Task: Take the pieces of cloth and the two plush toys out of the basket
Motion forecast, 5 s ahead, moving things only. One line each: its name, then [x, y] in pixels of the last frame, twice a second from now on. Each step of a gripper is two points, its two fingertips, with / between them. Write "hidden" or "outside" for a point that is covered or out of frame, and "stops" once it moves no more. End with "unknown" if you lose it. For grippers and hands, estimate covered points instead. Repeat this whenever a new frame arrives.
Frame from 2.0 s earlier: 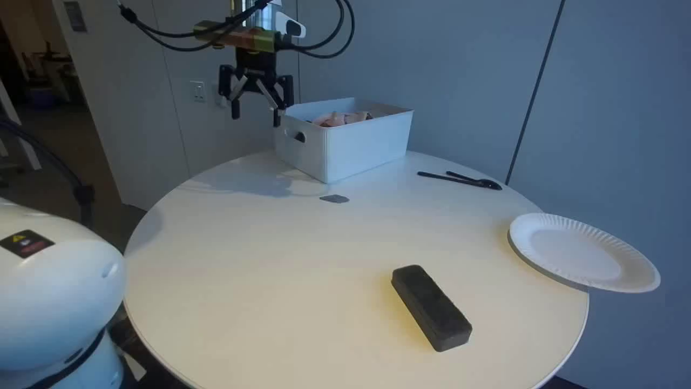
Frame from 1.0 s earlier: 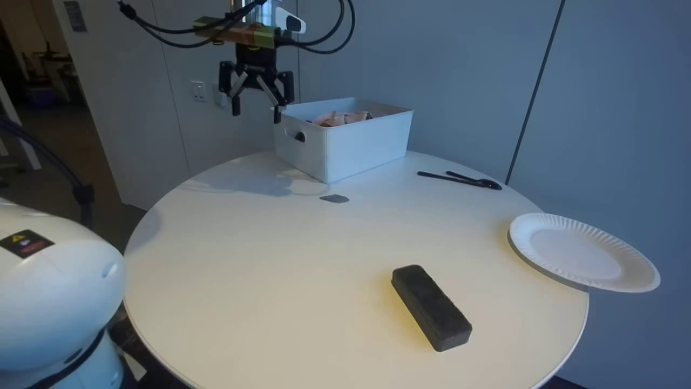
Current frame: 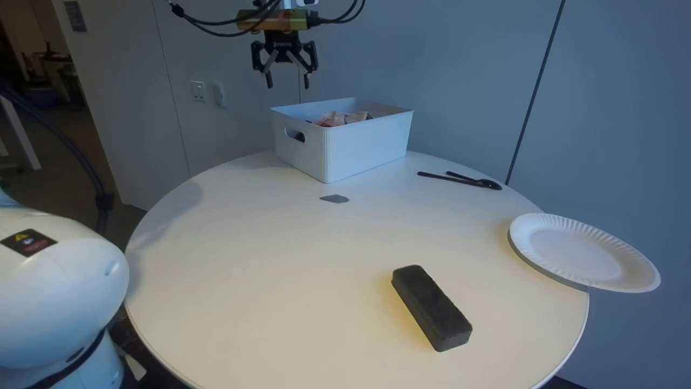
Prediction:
peach cloth: [341, 125] [341, 125] [341, 125] [341, 125] [341, 125] [341, 125] [342, 126] [343, 126] [343, 112] [336, 58] [349, 69]
gripper: [307, 88]/[273, 88] [347, 94]/[318, 97] [364, 119]/[336, 119] [345, 124]/[321, 117] [352, 130]/[337, 128] [343, 137]/[317, 131] [344, 132]/[333, 131] [347, 131]/[345, 131] [348, 97]/[346, 97] [343, 7]/[341, 8] outside

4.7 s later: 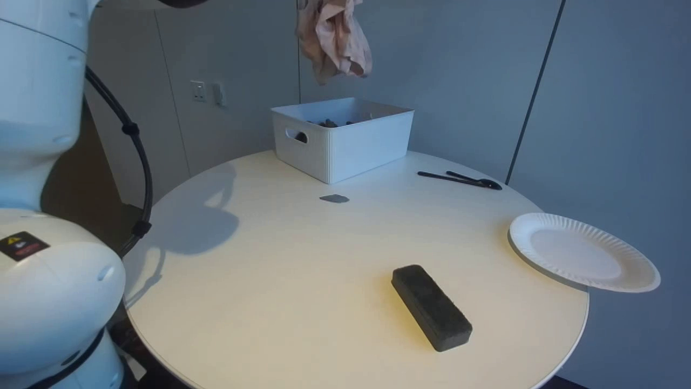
peach cloth: [334, 35] [357, 87] [380, 139] [401, 188] [398, 193] stops
gripper: outside outside outside [412, 25]/[398, 33] [364, 10]/[331, 23] [331, 76]/[301, 74] [343, 116]/[313, 111] [346, 127]/[316, 120] [346, 125]/[315, 118] [343, 147]/[316, 141] [351, 162]/[332, 159]

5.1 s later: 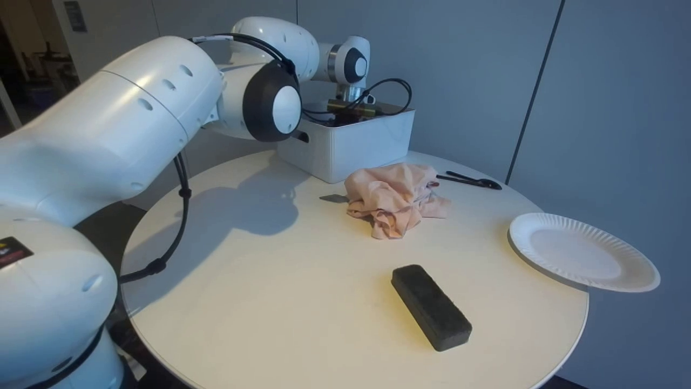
pink cloth: hidden hidden hidden [375, 59] [402, 36] [401, 83] [399, 131] [382, 187] stops
white cloth: hidden hidden hidden [384, 83] [421, 61] [420, 115] [419, 170] [397, 206] stops
red plush radish with green leaves: hidden hidden hidden [390, 40] [418, 6] [424, 61] [430, 115] [405, 177] [405, 185] stops
gripper: [350, 161]/[334, 159] [342, 156]/[341, 156] [347, 114]/[345, 114] [368, 61]/[367, 61] [403, 38]/[402, 38] [402, 71]/[402, 71] [401, 147]/[401, 147] [379, 169]/[363, 164] [379, 110]/[345, 105] [357, 106]/[324, 103] [346, 126]/[317, 126]

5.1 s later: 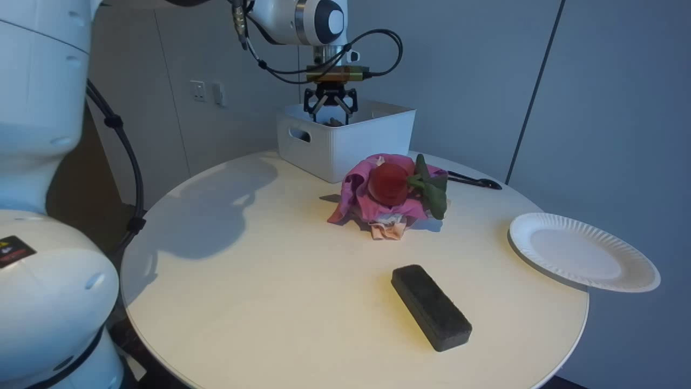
brown plush animal: [322, 137] [322, 137] [322, 137] [322, 137] [322, 137] [322, 136] [322, 135] [325, 127] [332, 108] [358, 82] [384, 83]
gripper: [346, 127]/[317, 127] [349, 126]/[321, 127] [345, 131]/[317, 132] [328, 143]/[303, 142] [320, 151]/[299, 152] [308, 157]/[298, 157] [304, 157]/[300, 157] [309, 146]/[305, 147] [323, 109]/[320, 110] [347, 80]/[343, 83] [367, 76]/[361, 80]

